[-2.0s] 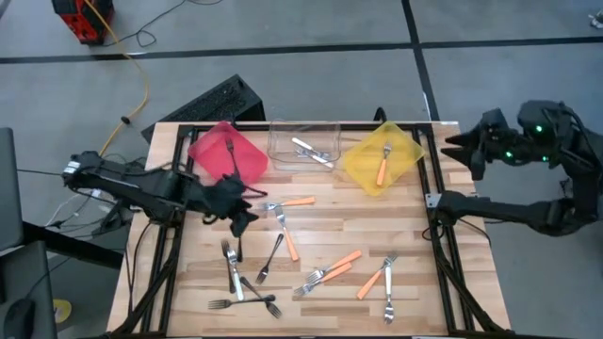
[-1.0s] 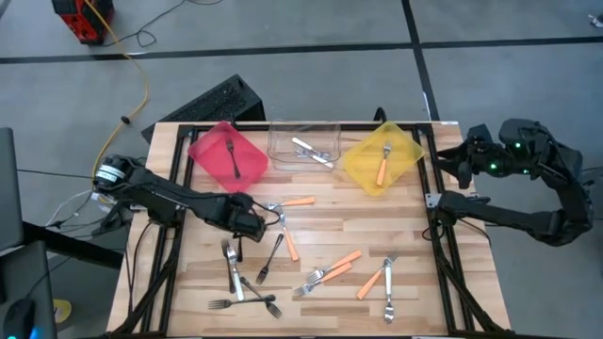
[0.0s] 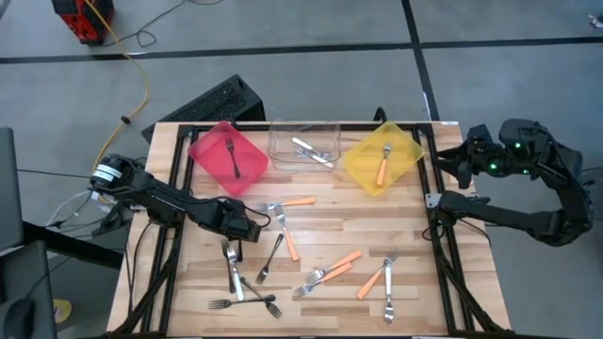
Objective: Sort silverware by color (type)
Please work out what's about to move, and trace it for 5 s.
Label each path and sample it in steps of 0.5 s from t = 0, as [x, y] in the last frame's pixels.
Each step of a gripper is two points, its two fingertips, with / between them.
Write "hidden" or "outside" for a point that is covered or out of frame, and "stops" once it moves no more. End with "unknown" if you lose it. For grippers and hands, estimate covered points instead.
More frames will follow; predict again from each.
black fork: [240, 236] [239, 236] [250, 231] [261, 221] [274, 189] [285, 162] [284, 155] [284, 150] [282, 145] [285, 143] [288, 144]
black fork: [229, 266] [229, 266] [221, 268] [215, 269] stops
robot's left gripper: [235, 228]/[249, 232] [236, 229]/[240, 230] [238, 229]/[238, 229] [264, 222]/[264, 222] [284, 188]/[284, 188] [286, 159]/[286, 159] [285, 154]/[285, 154] [285, 154]/[285, 154] [283, 145]/[283, 145] [286, 144]/[286, 144] [290, 147]/[290, 147]
robot's right gripper: [429, 162]/[434, 154] [429, 162]/[434, 154] [429, 162]/[434, 154] [429, 162]/[434, 154] [429, 162]/[434, 154] [409, 152]/[410, 142] [342, 151]/[342, 140] [297, 145]/[298, 133] [288, 150]/[289, 134] [288, 135]/[293, 118] [289, 131]/[295, 119]

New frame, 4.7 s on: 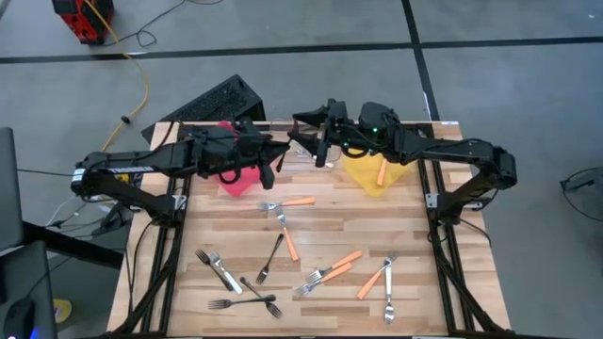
black fork: [287, 144] [289, 144] [292, 142] [295, 137] [274, 138] [248, 140] [241, 152] [247, 155] stops
robot's left gripper: [288, 145]/[288, 145] [291, 148]/[291, 148] [288, 146]/[290, 148] [249, 131]/[257, 142] [205, 118]/[214, 126] [186, 124]/[196, 132] [179, 125]/[188, 133] [174, 122]/[184, 129] stops
robot's right gripper: [288, 133]/[293, 116] [291, 129]/[294, 122] [292, 130]/[292, 130] [296, 122]/[296, 121] [269, 125]/[269, 125] [241, 124]/[242, 123] [236, 136]/[236, 136] [242, 144]/[242, 143] [241, 143]/[241, 142] [238, 146]/[242, 142] [234, 146]/[239, 138]

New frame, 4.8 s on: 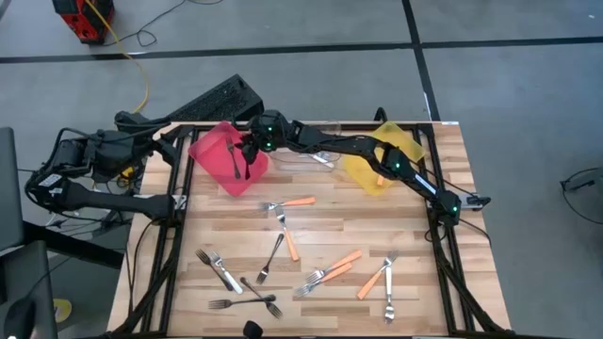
black fork: [246, 156] [245, 157] [244, 157] [240, 158] [236, 158] stops
robot's left gripper: [171, 120]/[182, 127] [171, 120]/[182, 127] [171, 120]/[182, 127] [170, 122]/[181, 129] [171, 123]/[181, 129] [173, 125]/[183, 132] [177, 130]/[187, 137] [179, 131]/[188, 138] [181, 133]/[190, 141] [196, 136]/[203, 144] [232, 147]/[238, 156]
robot's right gripper: [235, 145]/[240, 139] [232, 146]/[238, 136] [230, 141]/[236, 128] [228, 135]/[235, 121] [227, 134]/[234, 120] [239, 99]/[250, 85] [258, 81]/[269, 66] [272, 69]/[284, 52] [331, 87]/[341, 67] [378, 151]/[384, 133] [403, 171]/[408, 152]

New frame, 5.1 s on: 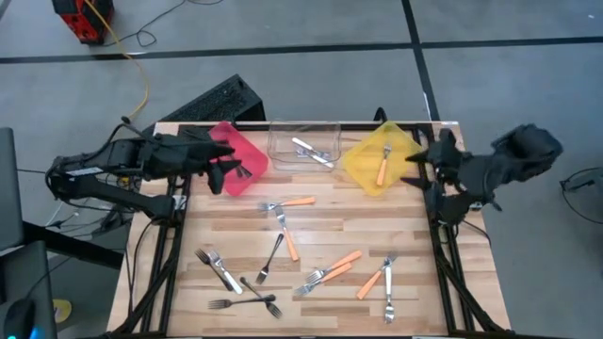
white-handled fork: [388, 294] [388, 294] [388, 294] [388, 294] [388, 294] [388, 294] [388, 294] hidden hidden hidden [380, 278]
robot's right gripper: [402, 179]/[407, 160] [376, 228]/[381, 211] [391, 275]/[401, 266] [398, 283]/[412, 277] [395, 278]/[409, 273] [393, 271]/[408, 267] [385, 283]/[399, 278] [386, 293]/[400, 287] [391, 291]/[394, 290] [391, 287]/[394, 285] [390, 265]/[393, 262]

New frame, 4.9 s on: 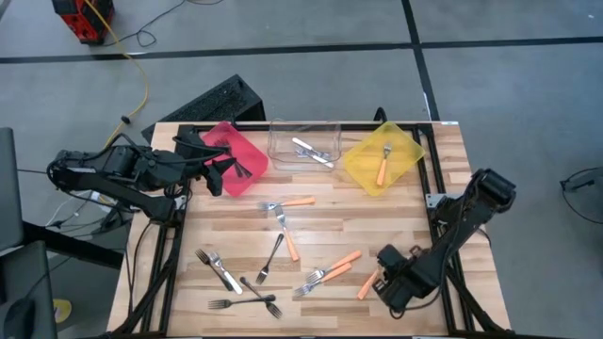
white-handled fork: [384, 286] [360, 243] [331, 196] [310, 148] [300, 124] [299, 123] [303, 135] [304, 142] [306, 144] [307, 147] [306, 150]
robot's right gripper: [390, 271]/[393, 269] [372, 234]/[374, 231] [320, 198]/[322, 195] [300, 135]/[301, 133] [288, 109]/[290, 107] [285, 118]/[286, 115] [293, 131]/[294, 128] [296, 139]/[297, 137] [298, 139]/[299, 136] [299, 144]/[300, 141] [297, 147]/[301, 139]

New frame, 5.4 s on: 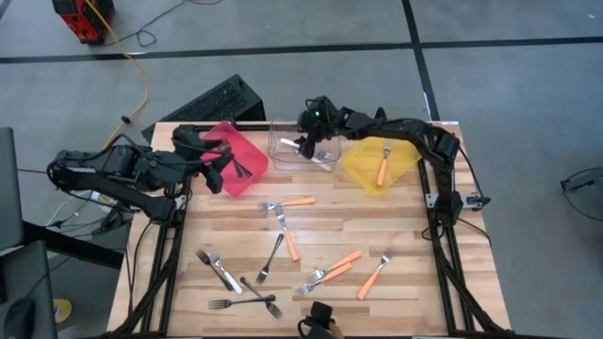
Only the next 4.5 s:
robot's left gripper: [222, 142]/[233, 155] [224, 145]/[234, 159] [214, 137]/[224, 151] [246, 127]/[251, 149] [272, 170]/[265, 192] [280, 175]/[273, 196] [282, 161]/[276, 181] stops
robot's right gripper: [293, 141]/[297, 132] [294, 114]/[297, 102] [287, 99]/[290, 85] [292, 129]/[290, 108] [301, 183]/[294, 165] stops

